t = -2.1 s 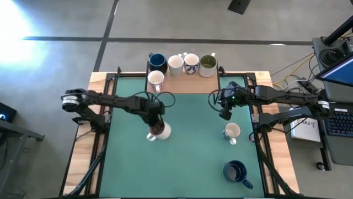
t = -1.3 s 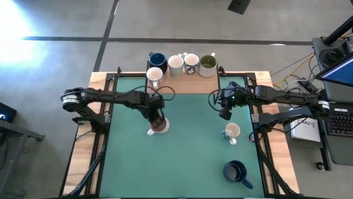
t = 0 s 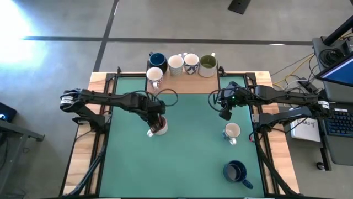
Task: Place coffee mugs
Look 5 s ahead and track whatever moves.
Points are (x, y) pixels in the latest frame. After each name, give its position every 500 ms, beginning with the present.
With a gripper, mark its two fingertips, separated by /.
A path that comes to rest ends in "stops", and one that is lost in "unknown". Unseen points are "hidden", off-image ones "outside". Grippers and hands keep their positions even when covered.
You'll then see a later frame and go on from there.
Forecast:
white mug with pink interior: (158, 126) hidden hidden hidden hidden hidden hidden (175, 96) (176, 91) (175, 86) hidden
robot's left gripper: (155, 119)/(156, 121) (156, 128)/(157, 131) (157, 130)/(157, 132) (162, 132)/(162, 132) (167, 129)/(167, 129) (169, 119)/(168, 119) (171, 108)/(171, 108) (171, 100)/(171, 100) (173, 96)/(173, 96) (171, 92)/(171, 93) (171, 90)/(171, 91)

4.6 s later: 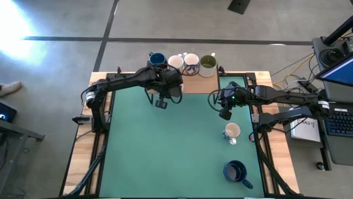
robot's left gripper: (171, 92)/(171, 92) (171, 90)/(171, 91) (173, 88)/(172, 90) (173, 87)/(173, 90) (174, 86)/(173, 89) (176, 85)/(175, 88) (177, 84)/(176, 87) (177, 84)/(177, 87) (176, 84)/(175, 88) (178, 97)/(177, 102) (176, 125)/(177, 130)

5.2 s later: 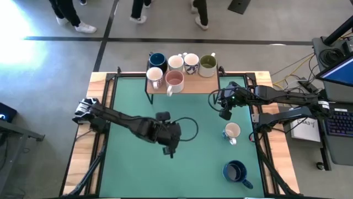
robot's left gripper: (176, 128)/(177, 133) (173, 126)/(174, 130) (169, 121)/(170, 126) (167, 119)/(169, 123) (167, 118)/(168, 122) (166, 119)/(167, 123) (165, 121)/(166, 126) stops
robot's right gripper: (217, 103)/(218, 101) (217, 103)/(218, 101) (210, 98)/(211, 96) (210, 100)/(211, 98) (212, 100)/(213, 99) (211, 103)/(211, 101) (221, 114)/(222, 113) (229, 118)/(230, 117) (232, 123)/(234, 120) (236, 125)/(240, 122) (237, 128)/(241, 126)

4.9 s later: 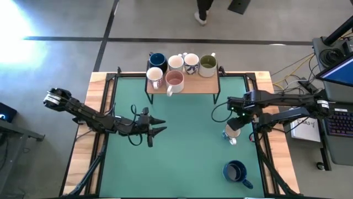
white mug with blue pattern: (232, 133) (227, 129) (223, 125) (218, 121) (220, 110) (215, 97) (208, 87) (210, 86) stops
robot's right gripper: (238, 128)/(242, 125) (235, 127)/(237, 126) (233, 126)/(233, 126) (223, 113)/(223, 113) (221, 103)/(221, 103) (217, 88)/(217, 88) (213, 78)/(213, 77) (216, 78)/(216, 78) (216, 78)/(216, 78) stops

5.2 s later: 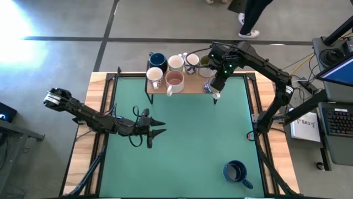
robot's right gripper: (218, 79)/(218, 79) (219, 78)/(219, 78) (219, 78)/(219, 78) (219, 78)/(219, 78) (218, 76)/(218, 76) (218, 76)/(218, 76) (218, 77)/(219, 75) (217, 76)/(218, 74) (218, 75)/(219, 73) (220, 79)/(221, 77) (225, 107)/(226, 106)

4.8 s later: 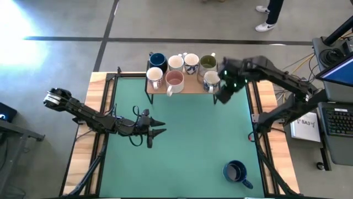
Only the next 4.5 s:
large dark blue mug: (236, 173) (236, 173) (236, 173) (236, 173) (236, 173) (236, 173) (227, 167) (210, 150) (202, 134) (199, 129)
robot's left gripper: (166, 124)/(167, 129) (166, 131)/(167, 135) (169, 143)/(169, 148) (170, 148)/(170, 153) (171, 150)/(170, 155) stops
robot's right gripper: (222, 93)/(223, 91) (227, 131)/(229, 129) (232, 151)/(233, 150) (236, 167)/(237, 162) (240, 163)/(241, 157) (234, 165)/(235, 160) (227, 159)/(227, 159) (211, 141)/(211, 140) (204, 126)/(205, 126) (202, 122)/(203, 120)

